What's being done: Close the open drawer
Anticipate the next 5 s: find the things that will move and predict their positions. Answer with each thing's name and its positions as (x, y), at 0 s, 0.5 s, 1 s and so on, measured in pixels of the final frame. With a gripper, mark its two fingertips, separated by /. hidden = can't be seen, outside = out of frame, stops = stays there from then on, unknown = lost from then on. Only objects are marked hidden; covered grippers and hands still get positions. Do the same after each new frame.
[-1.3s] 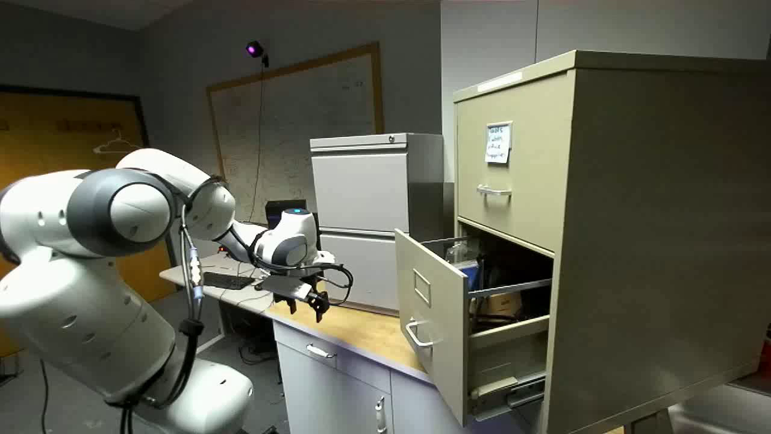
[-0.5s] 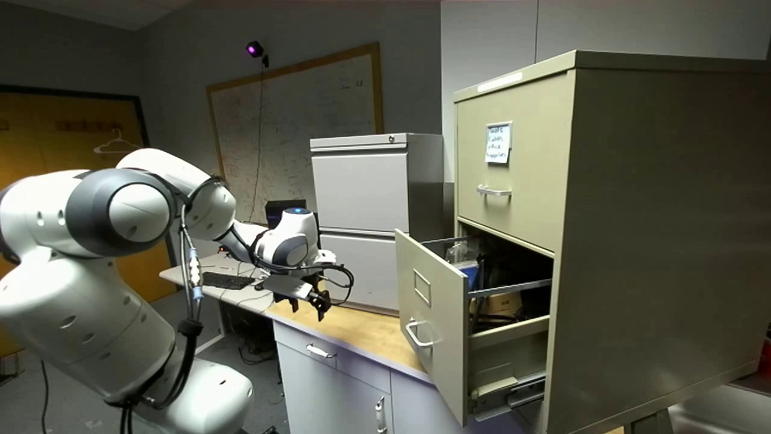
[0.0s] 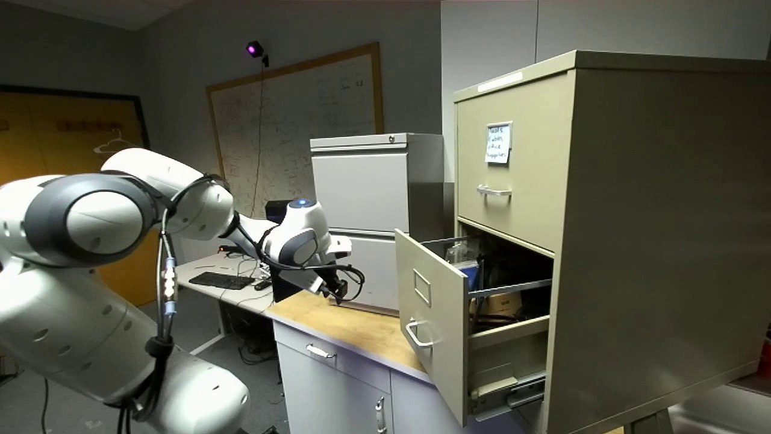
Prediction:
beige filing cabinet drawer: (465, 323) (465, 323) (466, 323) (467, 323) (473, 321) (479, 319) (485, 317) stops
gripper: (341, 304)/(328, 297) (363, 301)/(362, 301) (386, 305)/(386, 305) (405, 288)/(405, 288) (415, 285)/(415, 284) (424, 282)/(424, 282) (432, 280)/(432, 280) (434, 260)/(434, 260) (424, 263)/(424, 263) (423, 273)/(423, 273) (436, 281)/(436, 281)

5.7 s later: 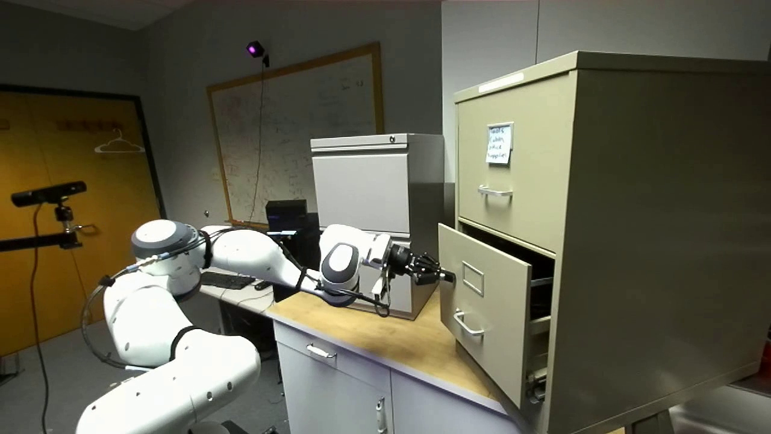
gripper: (455, 278)/(455, 278) (462, 282)/(462, 281) (465, 280)/(465, 280) (452, 261)/(452, 261) (437, 234)/(437, 234) (454, 240)/(454, 240) (448, 256)/(448, 255) (426, 256)/(426, 256) (441, 266)/(441, 266) (455, 262)/(455, 261) (455, 257)/(455, 257)

